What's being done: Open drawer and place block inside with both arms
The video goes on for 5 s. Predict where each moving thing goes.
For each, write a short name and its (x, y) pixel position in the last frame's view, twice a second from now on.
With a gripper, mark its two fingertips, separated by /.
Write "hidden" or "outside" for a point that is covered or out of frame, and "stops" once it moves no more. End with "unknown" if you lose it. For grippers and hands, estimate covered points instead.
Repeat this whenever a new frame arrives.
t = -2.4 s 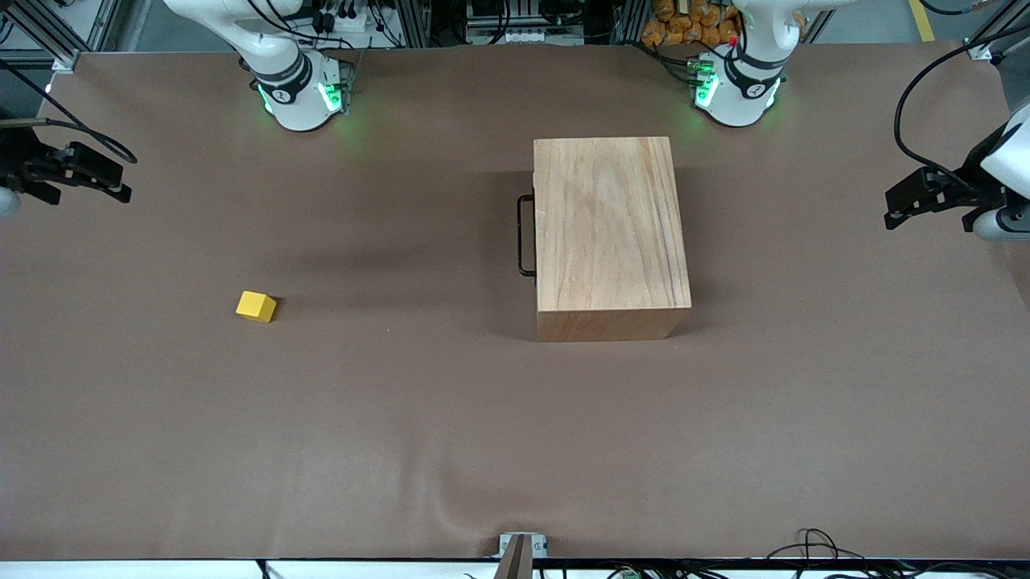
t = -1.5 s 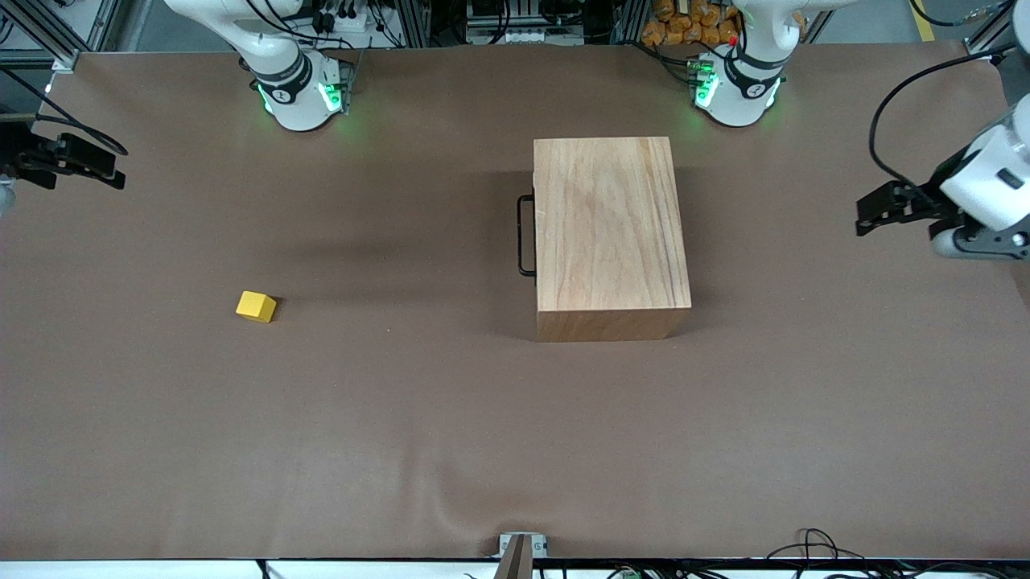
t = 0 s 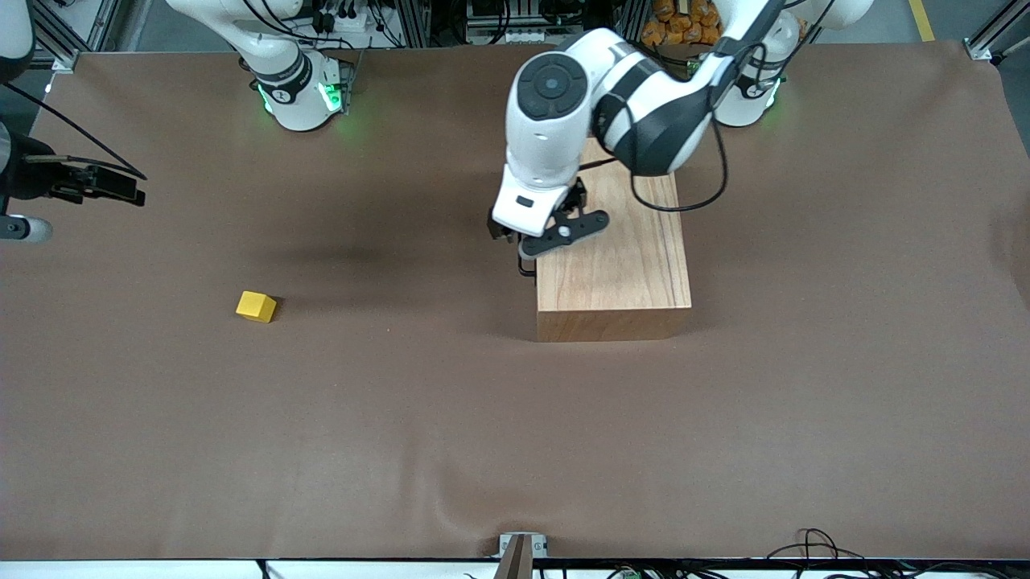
yellow block: (256, 306) (256, 306) (256, 306) (256, 306) (256, 306) (256, 306) (256, 306) (256, 306) (257, 305) (257, 290) (256, 274)
wooden drawer with black handle: (599, 236) (599, 236) (599, 236) (599, 236) (599, 236) (596, 236) (584, 236) (572, 236) (560, 236) (551, 236) (541, 236)
robot's left gripper: (509, 237)/(558, 218) (472, 239)/(518, 223) (470, 242)/(515, 235) (475, 244)/(520, 239) (478, 242)/(522, 238) (473, 240)/(516, 237) (456, 239)/(501, 237) (445, 235)/(490, 235) (435, 231)/(480, 232) (429, 233)/(473, 235) (416, 228)/(461, 232)
robot's right gripper: (85, 198)/(142, 199) (100, 207)/(155, 209) (129, 231)/(181, 231) (149, 248)/(198, 250) (184, 271)/(229, 273) (223, 288)/(264, 289) (214, 302)/(254, 302) (227, 307)/(265, 309) (239, 307)/(266, 308) (248, 298)/(269, 298) (245, 278)/(263, 277)

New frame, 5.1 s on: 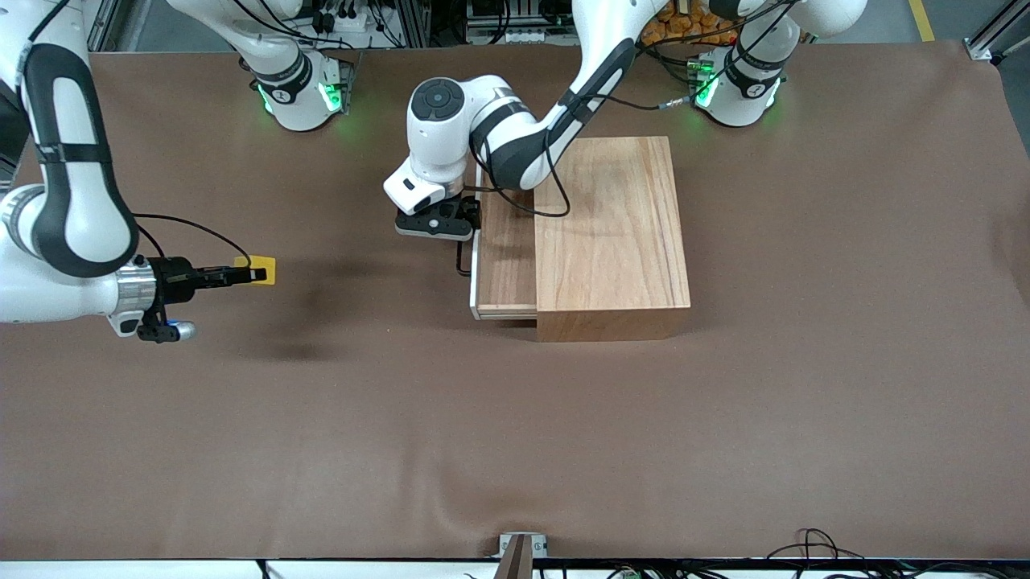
yellow block: (256, 270) (251, 269) (244, 272) (239, 283) (239, 289) (240, 294) (240, 296) (244, 293) (247, 291) (288, 283) (369, 268)
robot's left gripper: (415, 228)/(460, 233) (409, 225)/(453, 231) (403, 222)/(448, 229) (402, 222)/(447, 228) (396, 212)/(441, 218) (396, 192)/(445, 198) (426, 188)/(481, 191) (486, 198)/(544, 196) (581, 216)/(644, 214) (678, 236)/(745, 238) (785, 242)/(855, 245)
robot's right gripper: (248, 274)/(265, 273) (241, 273)/(257, 273) (235, 277)/(251, 276) (228, 289)/(245, 287) (221, 299)/(242, 291) (229, 304)/(252, 293) (231, 307)/(255, 296) (237, 302)/(261, 291) (237, 301)/(261, 290) (272, 289)/(299, 281) (360, 271)/(388, 265)

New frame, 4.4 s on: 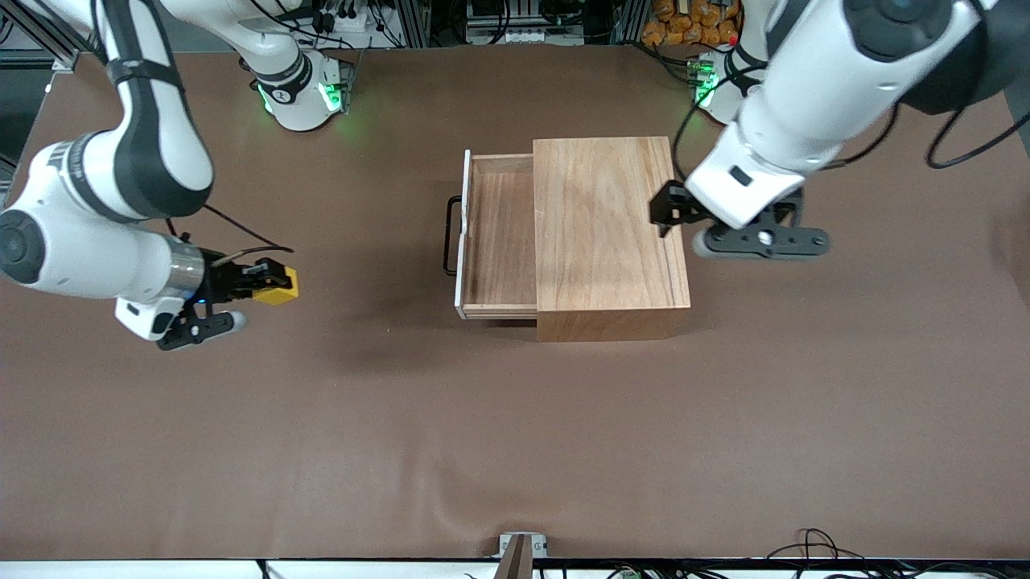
yellow block: (275, 285) (357, 271) (433, 254) (475, 247) (496, 246) hidden hidden hidden (505, 251) stops
robot's left gripper: (662, 232)/(728, 234) (764, 242)/(833, 244) (847, 222)/(919, 223) (872, 195)/(944, 194) (892, 214)/(966, 213) (900, 217)/(974, 215) stops
robot's right gripper: (263, 292)/(289, 283) (345, 275)/(374, 269) (419, 255)/(447, 250) (460, 254)/(488, 248) (478, 254)/(505, 248) (488, 254)/(520, 248) (471, 264)/(518, 256) (358, 279)/(412, 273) (228, 279)/(286, 271) (115, 250)/(175, 242) (44, 216)/(107, 211)

